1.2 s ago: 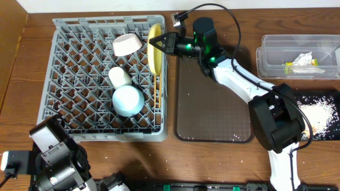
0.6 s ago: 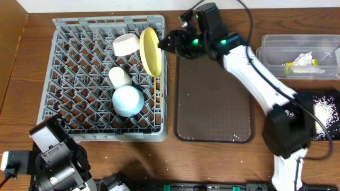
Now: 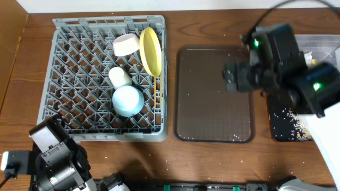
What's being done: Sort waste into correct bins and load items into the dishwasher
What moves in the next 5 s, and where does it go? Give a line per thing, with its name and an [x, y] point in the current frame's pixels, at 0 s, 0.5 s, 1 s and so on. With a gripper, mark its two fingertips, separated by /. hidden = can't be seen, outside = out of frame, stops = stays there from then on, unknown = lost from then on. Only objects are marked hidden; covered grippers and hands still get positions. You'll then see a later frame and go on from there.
right gripper: [227, 85]/[226, 70] [233, 116]/[232, 102] [235, 119]/[235, 106] [238, 112]/[256, 104] [246, 108]/[277, 106] [261, 109]/[295, 110] [269, 108]/[304, 109] [274, 108]/[310, 108] stops

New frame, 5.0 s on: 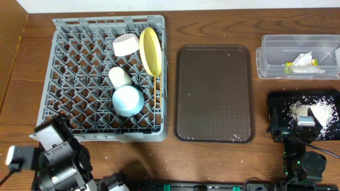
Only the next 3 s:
left gripper: [51, 170]/[54, 143] [76, 151]/[90, 133] [95, 127]/[118, 116] [105, 111]/[132, 107] [110, 106]/[137, 105] stops

